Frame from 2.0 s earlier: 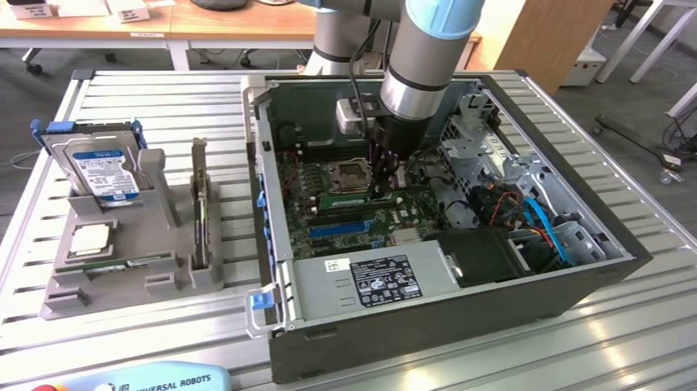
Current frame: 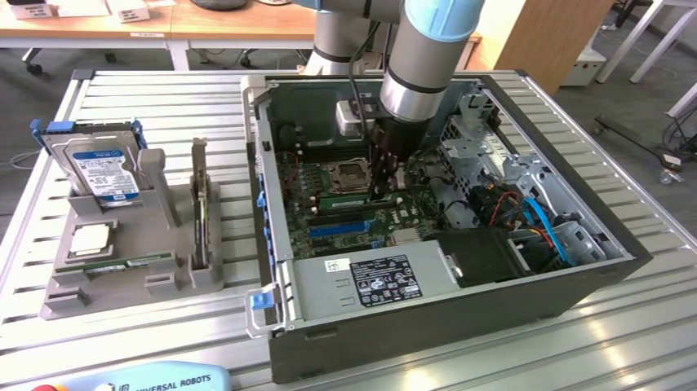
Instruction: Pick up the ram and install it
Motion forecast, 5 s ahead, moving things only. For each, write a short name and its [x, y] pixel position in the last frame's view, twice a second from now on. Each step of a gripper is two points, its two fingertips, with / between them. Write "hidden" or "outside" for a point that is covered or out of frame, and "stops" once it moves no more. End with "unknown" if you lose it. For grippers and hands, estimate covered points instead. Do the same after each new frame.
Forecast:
gripper: [374, 196]/[374, 197] [374, 196]/[374, 197] [373, 195]/[375, 199] [373, 195]/[375, 199] [374, 193]/[375, 198] [375, 190]/[376, 194] [376, 186]/[378, 190] [377, 181]/[379, 185] [379, 177]/[380, 181] stops

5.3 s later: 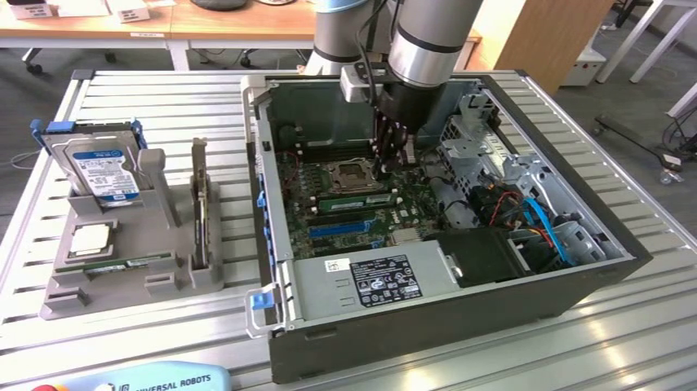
gripper: [379, 174]/[381, 178] [379, 174]/[381, 178] [379, 174]/[381, 178] [380, 176]/[380, 176] [381, 176]/[381, 176] [386, 175]/[386, 175] [392, 175]/[392, 175] stops

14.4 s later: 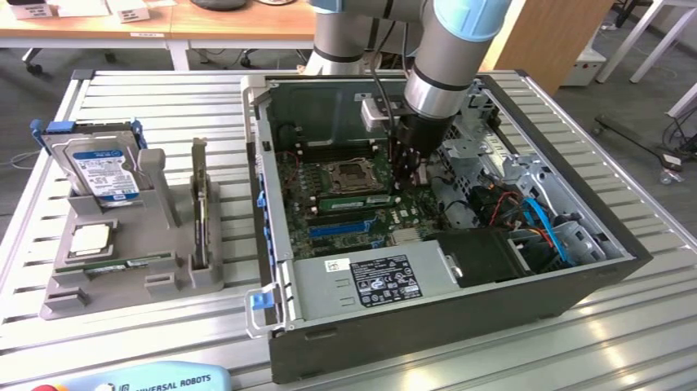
gripper: [394, 192]/[394, 192] [394, 192]/[394, 193] [394, 193]/[394, 193] [394, 192]/[394, 192] [395, 189]/[395, 189] [396, 187]/[396, 187] [396, 187]/[396, 187] [391, 187]/[391, 187] [381, 188]/[381, 188] [371, 189]/[371, 189] [362, 190]/[362, 190]

